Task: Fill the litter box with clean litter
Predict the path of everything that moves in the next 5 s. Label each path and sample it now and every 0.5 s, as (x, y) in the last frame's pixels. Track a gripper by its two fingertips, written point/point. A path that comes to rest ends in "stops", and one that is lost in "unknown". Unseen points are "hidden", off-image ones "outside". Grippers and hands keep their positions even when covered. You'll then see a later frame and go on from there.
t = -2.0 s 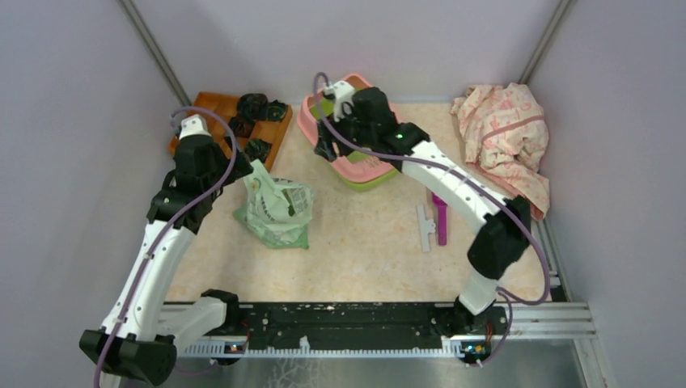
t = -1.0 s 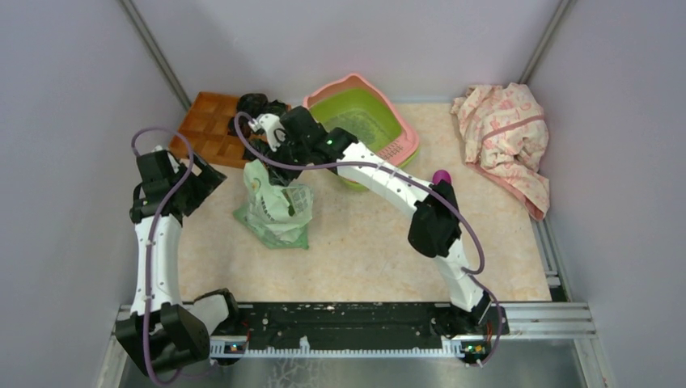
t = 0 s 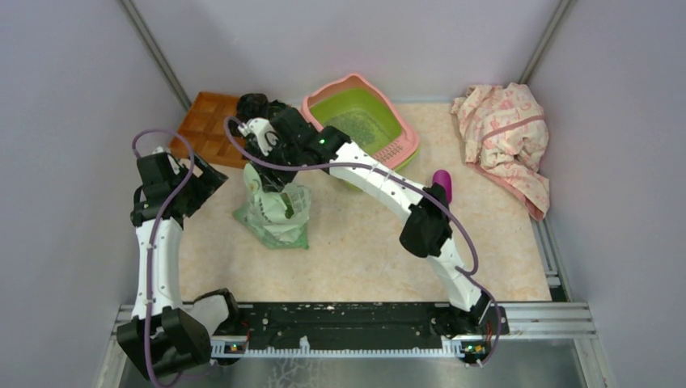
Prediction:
light green litter bag: (274, 211) (274, 211) (274, 211) (273, 212) (272, 209) (283, 195) (299, 208) stops
robot's left gripper: (205, 198)/(225, 177) (207, 198)/(227, 177) (207, 197)/(227, 177) (208, 197)/(228, 177) (208, 197)/(228, 177) (206, 196)/(226, 176) (205, 197)/(225, 176) (209, 194)/(229, 175) (233, 192)/(249, 179) (248, 193)/(258, 186) (251, 189)/(257, 186)
robot's right gripper: (264, 191)/(272, 178) (268, 194)/(283, 179) (267, 202)/(279, 191) (263, 200)/(267, 196) (263, 188)/(263, 188) (253, 172)/(253, 171) (286, 203)/(294, 186) (349, 188)/(363, 171) (346, 207)/(356, 193) (339, 207)/(347, 196) (338, 203)/(340, 199)

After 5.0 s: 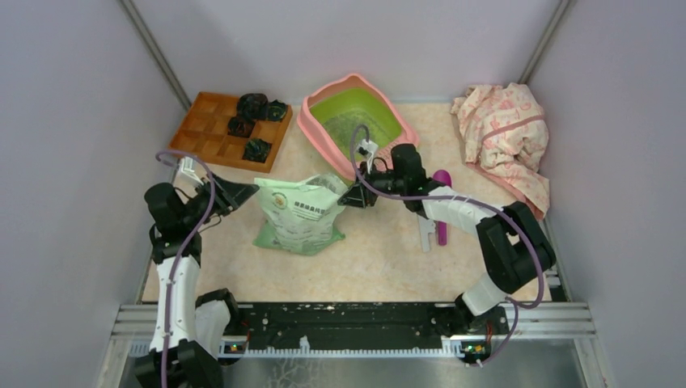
light green litter bag: (301, 212) (304, 211) (304, 208) (304, 209) (304, 212) (308, 211) (298, 198) (294, 212) stops
robot's left gripper: (251, 189)/(257, 186) (238, 187)/(248, 182) (227, 181)/(241, 171) (220, 179)/(235, 166) (227, 184)/(240, 172) (229, 186)/(242, 174) (223, 191)/(238, 178) (221, 197)/(237, 183) (231, 210)/(242, 198) (266, 208)/(274, 204) (287, 228)/(296, 224)
robot's right gripper: (338, 201)/(339, 199) (328, 173)/(328, 173) (317, 165)/(323, 148) (302, 183)/(302, 162) (298, 210)/(296, 193) (294, 200)/(294, 199) (292, 181)/(292, 181) (282, 189)/(292, 183) (342, 134)/(361, 130) (347, 181)/(354, 179) (304, 229)/(311, 226)

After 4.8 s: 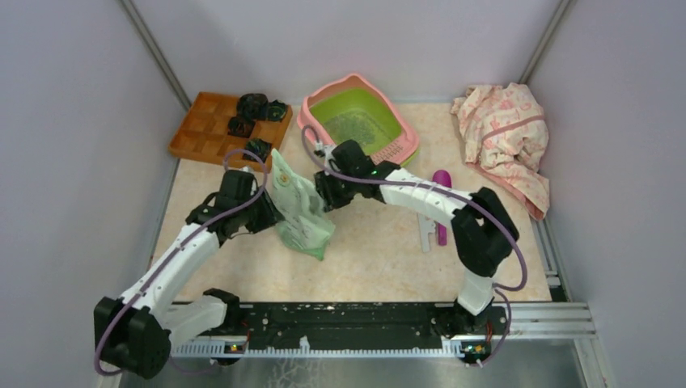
robot's left gripper: (275, 223)/(284, 218) (288, 201)/(297, 197) (276, 179)/(286, 174) (242, 190)/(259, 179) (256, 219)/(270, 209) (273, 225)/(282, 218) (284, 216)/(293, 210) (278, 224)/(288, 219) (277, 218)/(290, 211) (269, 198)/(281, 191) (302, 193)/(311, 188)
robot's right gripper: (315, 211)/(322, 208) (293, 222)/(300, 219) (284, 207)/(291, 205) (331, 201)/(342, 198) (331, 220)/(342, 220) (307, 219)/(311, 219) (296, 211)/(300, 211) (289, 215)/(293, 215) (293, 208)/(298, 207) (325, 178)/(331, 178) (296, 174)/(301, 174)

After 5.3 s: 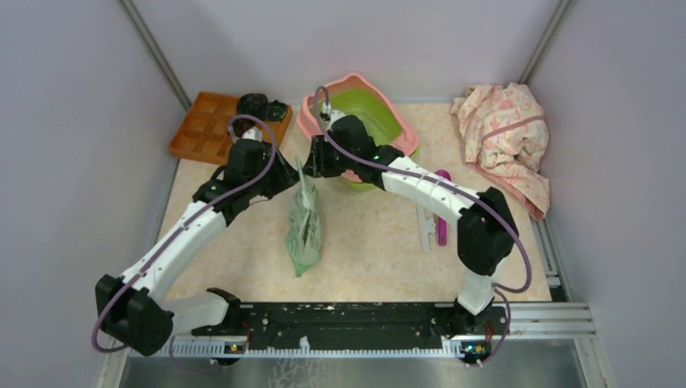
light green litter bag: (304, 222) (304, 222) (304, 222) (310, 213) (318, 201) (325, 189) (328, 193) (329, 202) (327, 203) (323, 204) (318, 205)
robot's left gripper: (288, 181)/(300, 175) (252, 156)/(267, 146) (248, 162)/(262, 152) (253, 170)/(265, 160) (253, 176)/(269, 169) (265, 175)/(278, 178) (273, 172)/(284, 182) (290, 177)/(300, 189) (287, 172)/(299, 184) (299, 184)/(299, 184) (291, 189)/(291, 189)
robot's right gripper: (302, 172)/(310, 171) (299, 164)/(316, 157) (306, 193)/(320, 184) (317, 184)/(318, 184) (312, 183)/(312, 183) (319, 170)/(319, 170) (317, 182)/(317, 182) (317, 187)/(317, 187) (316, 187)/(316, 187) (314, 189)/(314, 185) (337, 189)/(342, 176)

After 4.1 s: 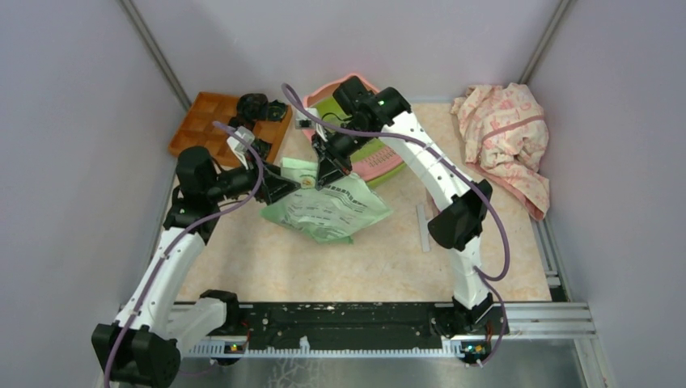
light green litter bag: (327, 203) (322, 204) (316, 206) (312, 207) (311, 206) (306, 208) (301, 208) (300, 212) stops
robot's left gripper: (292, 174)/(300, 184) (297, 189)/(297, 189) (290, 190)/(290, 190) (289, 190)/(289, 190) (288, 190)/(288, 190) (275, 190)/(280, 189) (250, 180)/(264, 176) (254, 172)/(268, 168) (265, 180)/(282, 172) (264, 194)/(280, 176) (267, 198)/(281, 173)
robot's right gripper: (316, 187)/(316, 187) (313, 190)/(312, 181) (350, 182)/(359, 172) (360, 194)/(369, 187) (349, 196)/(353, 191) (346, 195)/(347, 195) (344, 199)/(344, 198) (343, 208)/(343, 208) (343, 209)/(343, 209) (342, 210)/(342, 210) (338, 216)/(338, 216)

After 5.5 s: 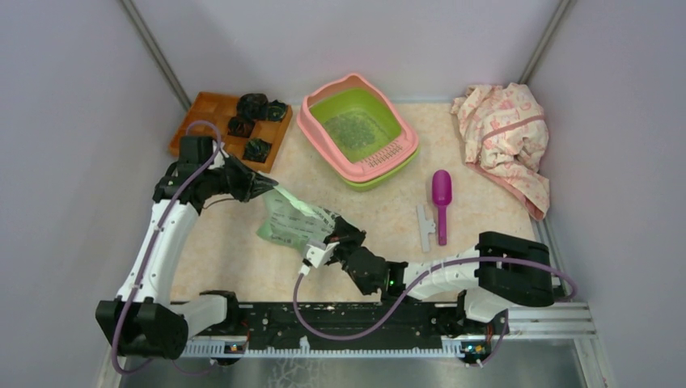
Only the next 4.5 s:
robot's left gripper: (277, 183)/(277, 183) (266, 194)/(266, 194) (265, 193)/(265, 193) (265, 190)/(265, 190) (263, 189)/(263, 189) (256, 198)/(271, 177) (268, 197)/(283, 177) (272, 212)/(286, 193) (277, 203)/(279, 201) (276, 197)/(276, 197)
robot's right gripper: (336, 217)/(336, 217) (328, 221)/(333, 210) (306, 240)/(311, 220) (304, 229)/(311, 210) (302, 201)/(302, 201) (306, 206)/(307, 206) (306, 213)/(306, 213) (308, 209)/(308, 209) stops

